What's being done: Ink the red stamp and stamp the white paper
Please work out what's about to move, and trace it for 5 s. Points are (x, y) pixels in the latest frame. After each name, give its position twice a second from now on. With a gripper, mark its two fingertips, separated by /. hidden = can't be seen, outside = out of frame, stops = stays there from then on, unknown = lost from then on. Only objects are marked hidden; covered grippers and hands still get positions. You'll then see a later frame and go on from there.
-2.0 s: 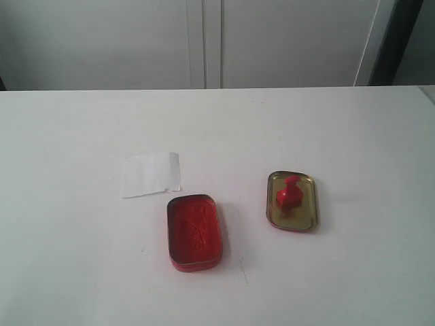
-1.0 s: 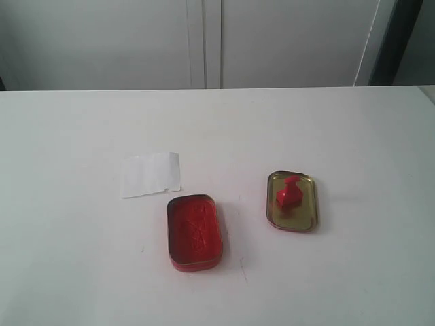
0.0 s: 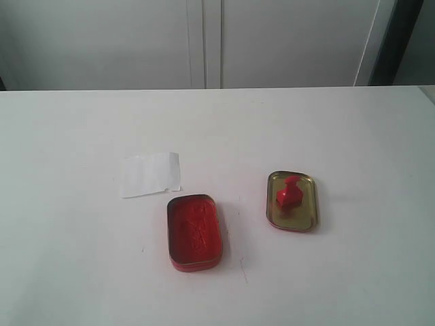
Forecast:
robot's left gripper: outside outside outside outside outside outside (17, 171)/(20, 171) (106, 167)/(108, 167) (187, 161)/(189, 161) (275, 169)/(277, 171) (309, 159)/(315, 167)

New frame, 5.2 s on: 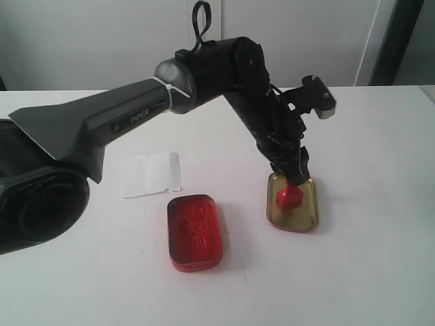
red stamp: (290, 192) (289, 193) (289, 193) (288, 192) (285, 183) (269, 165) (259, 154) (230, 168) (192, 195) (177, 205) (180, 205)
robot's left gripper: (303, 166)/(317, 186) (302, 177)/(316, 198) (301, 180)/(315, 201) (300, 191)/(309, 204) (302, 175)/(310, 187) (277, 166)/(284, 179) (276, 145)/(282, 154) (244, 163)/(248, 171) (191, 182)/(197, 191) (173, 189)/(178, 197) (185, 201)/(189, 209)

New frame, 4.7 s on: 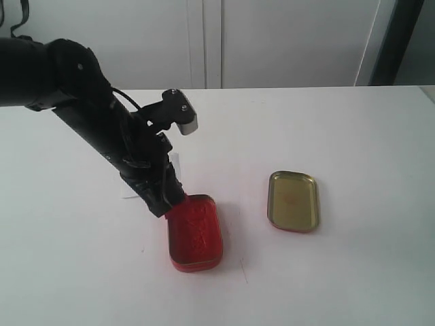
red stamp: (175, 203) (184, 206) (190, 209) (190, 216) (190, 222) (193, 223) (192, 222) (193, 211) (192, 207) (169, 172) (155, 147)
red ink pad tin: (194, 232) (194, 232) (194, 232) (194, 232) (194, 232) (196, 232) (195, 233) (197, 224) (197, 226) stops
robot's left gripper: (181, 194)/(185, 202) (194, 194)/(198, 202) (202, 203)/(206, 211) (199, 211)/(202, 220) (197, 212)/(200, 221) (200, 221)/(203, 230) (201, 218)/(204, 227) (203, 203)/(206, 212) (203, 201)/(206, 211) (182, 166)/(186, 173) (155, 141)/(160, 147)

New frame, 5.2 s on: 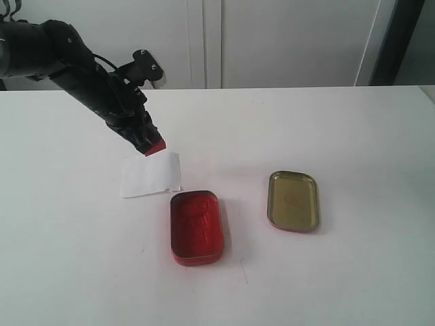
red stamp: (153, 143) (152, 159) (145, 158) (147, 157) (151, 163) stops
robot's left gripper: (161, 138)/(165, 143) (163, 157)/(167, 162) (154, 153)/(158, 158) (156, 157)/(160, 162) (160, 166)/(165, 171) stops

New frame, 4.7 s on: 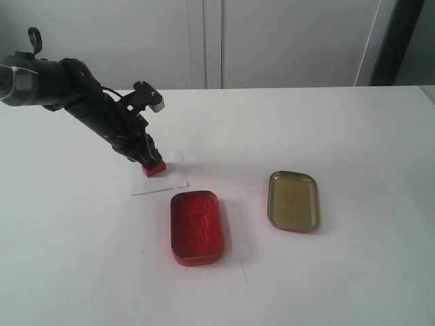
red stamp: (152, 165) (152, 165) (152, 165) (152, 165) (145, 171) (142, 174) (144, 161) (143, 161) (145, 160) (150, 195) (154, 228)
white paper: (157, 173) (157, 173) (157, 173) (157, 173) (149, 179) (146, 183) stops
robot's left gripper: (160, 169)/(165, 174) (160, 169)/(165, 174) (160, 169)/(165, 174) (158, 170)/(163, 174) (152, 168)/(156, 174) (149, 170)/(153, 175) (152, 155)/(157, 161) (152, 154)/(156, 160) (154, 150)/(160, 153) (151, 208)/(157, 209) (155, 219)/(161, 219)

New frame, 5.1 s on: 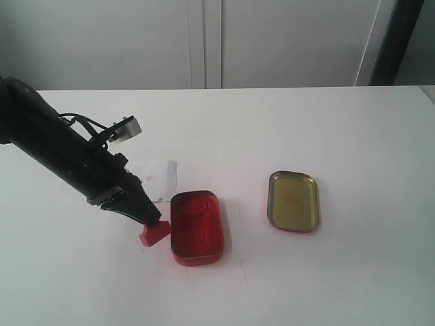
red stamp: (154, 230) (154, 242) (153, 247) (150, 244) (148, 242) stops
robot's left gripper: (155, 225)/(161, 224) (156, 237)/(162, 236) (154, 242)/(160, 242) (153, 240)/(161, 240) (129, 236)/(147, 238) (125, 212)/(135, 213) (129, 211)/(130, 211) (122, 209)/(124, 209) (85, 202)/(87, 202) (78, 201)/(80, 201) (75, 202)/(77, 202)

